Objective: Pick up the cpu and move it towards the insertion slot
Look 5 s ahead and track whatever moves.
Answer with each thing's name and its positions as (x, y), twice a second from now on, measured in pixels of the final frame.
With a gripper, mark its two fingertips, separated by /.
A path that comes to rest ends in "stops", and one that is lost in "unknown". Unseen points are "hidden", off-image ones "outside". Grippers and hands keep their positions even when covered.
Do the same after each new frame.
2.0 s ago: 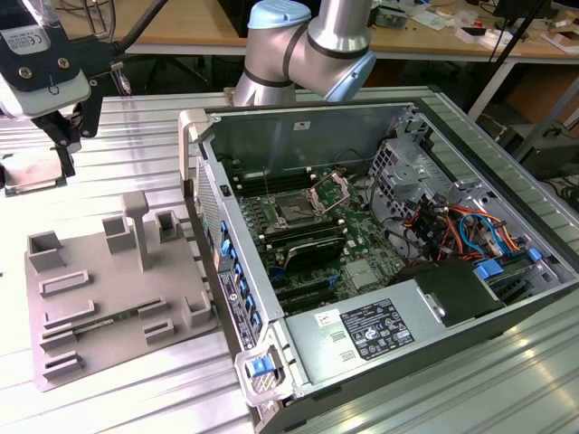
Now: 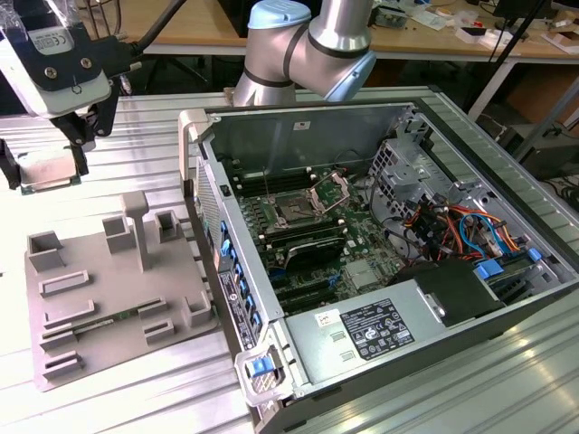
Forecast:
square silver CPU: (47, 170) (55, 170) (62, 168) (68, 168) (74, 167) (80, 166) (86, 166) (92, 165) (97, 165) (102, 164) (107, 164)
gripper: (77, 167)/(19, 177) (83, 167)/(26, 177) (91, 166)/(35, 176) (96, 165)/(41, 175) (101, 165)/(46, 175) (107, 164)/(53, 174) (113, 164)/(59, 173) (119, 163)/(65, 173) (124, 163)/(71, 172) (129, 162)/(77, 172) (133, 162)/(82, 171)

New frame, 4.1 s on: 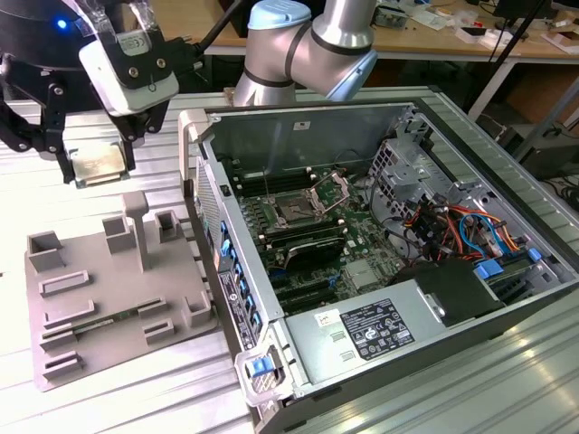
square silver CPU: (99, 165) (103, 164) (108, 164) (113, 163) (118, 163) (124, 162) (128, 162) (132, 161) (135, 161) (139, 161) (144, 160)
gripper: (125, 163)/(72, 172) (130, 162)/(78, 172) (134, 162)/(82, 171) (138, 162)/(87, 171) (143, 161)/(93, 170) (148, 161)/(98, 169) (153, 160)/(103, 169) (156, 160)/(106, 169) (159, 159)/(110, 168) (163, 159)/(114, 168) (167, 159)/(119, 167)

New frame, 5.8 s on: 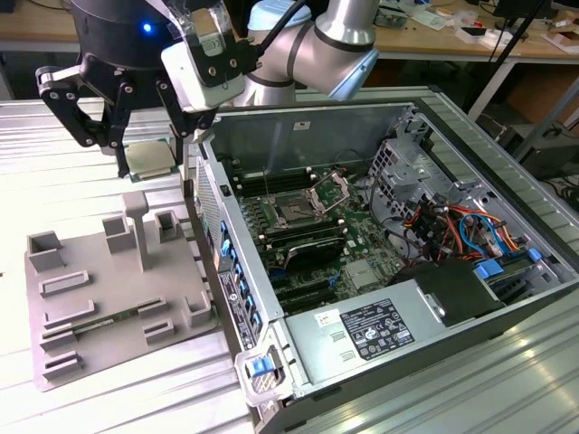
square silver CPU: (150, 159) (153, 159) (157, 158) (161, 158) (166, 157) (169, 157) (172, 157) (176, 157) (179, 156) (183, 156) (188, 155)
gripper: (173, 158)/(126, 167) (176, 158)/(129, 166) (179, 158)/(133, 166) (183, 157)/(136, 166) (187, 157)/(141, 165) (190, 157)/(145, 165) (193, 156)/(147, 165) (195, 156)/(150, 164) (198, 156)/(153, 164) (203, 155)/(159, 164) (207, 155)/(163, 163)

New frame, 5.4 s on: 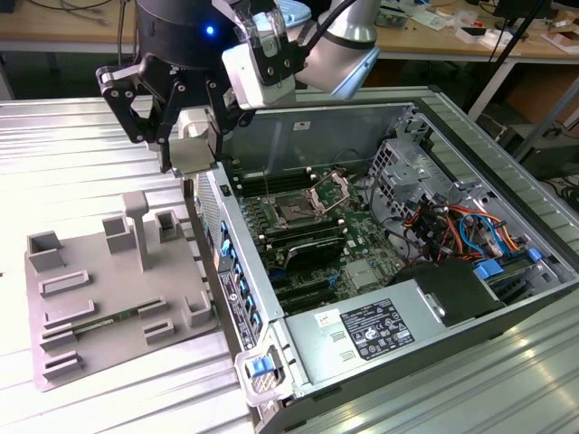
square silver CPU: (191, 155) (195, 155) (199, 154) (202, 154) (205, 153) (208, 153) (214, 153) (219, 152) (223, 152) (227, 152) (232, 152)
gripper: (210, 155)/(167, 163) (215, 154)/(172, 162) (218, 154)/(175, 162) (221, 154)/(179, 162) (223, 154)/(181, 161) (227, 153)/(186, 161) (232, 153)/(190, 161) (236, 153)/(195, 160) (241, 152)/(201, 160) (244, 152)/(205, 159) (248, 152)/(209, 159)

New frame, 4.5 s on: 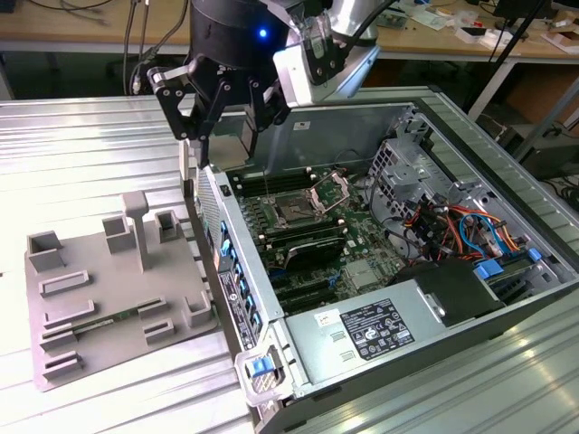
square silver CPU: (227, 152) (232, 152) (236, 151) (241, 151) (245, 151) (248, 151) (251, 150) (255, 150) (258, 150) (261, 149) (264, 150)
gripper: (244, 152)/(205, 159) (248, 152)/(209, 159) (253, 151)/(214, 159) (258, 151)/(219, 158) (261, 150)/(223, 158) (264, 150)/(227, 157) (267, 150)/(230, 157) (270, 150)/(233, 157) (273, 150)/(236, 157) (276, 149)/(240, 156) (279, 149)/(243, 156)

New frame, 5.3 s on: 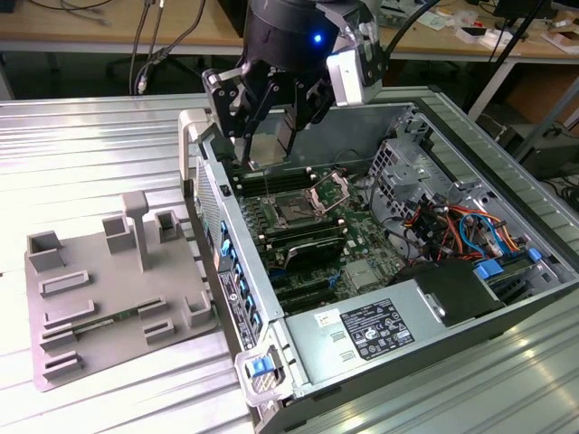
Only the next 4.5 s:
square silver CPU: (266, 150) (268, 151) (270, 151) (272, 152) (274, 152) (276, 152) (278, 152) (281, 152) (283, 152) (286, 153)
gripper: (281, 150)/(245, 157) (282, 150)/(246, 157) (284, 151)/(249, 158) (286, 151)/(251, 158) (288, 152)/(252, 159) (290, 152)/(255, 159) (292, 152)/(258, 159) (295, 152)/(260, 159) (297, 152)/(263, 159) (300, 152)/(266, 159)

